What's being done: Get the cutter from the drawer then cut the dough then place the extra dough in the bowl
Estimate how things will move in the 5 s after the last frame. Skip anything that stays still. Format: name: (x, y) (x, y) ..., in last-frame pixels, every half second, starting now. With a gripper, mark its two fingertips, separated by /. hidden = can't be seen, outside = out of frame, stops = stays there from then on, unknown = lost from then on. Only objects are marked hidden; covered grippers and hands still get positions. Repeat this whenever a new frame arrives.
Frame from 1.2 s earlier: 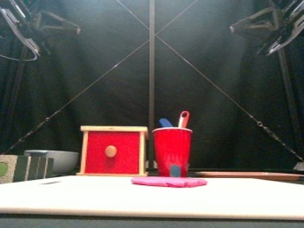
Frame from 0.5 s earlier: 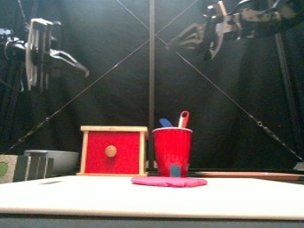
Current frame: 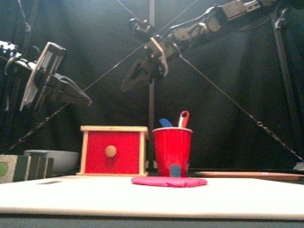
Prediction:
red drawer with wooden knob: (113, 153) (113, 153) (113, 153) (113, 153) (113, 153) (113, 153) (113, 153) (112, 153) (109, 152) (107, 152) (106, 152)
robot's left gripper: (84, 95)/(84, 95) (103, 121)/(103, 121) (101, 134)/(108, 124) (90, 149)/(109, 126) (98, 153)/(117, 132) (99, 156)/(116, 137) (101, 154)/(115, 140) (99, 155)/(113, 139) (96, 155)/(111, 139) (93, 156)/(109, 138) (89, 158)/(106, 140)
robot's right gripper: (127, 83)/(127, 83) (120, 119)/(120, 119) (123, 127)/(123, 127) stops

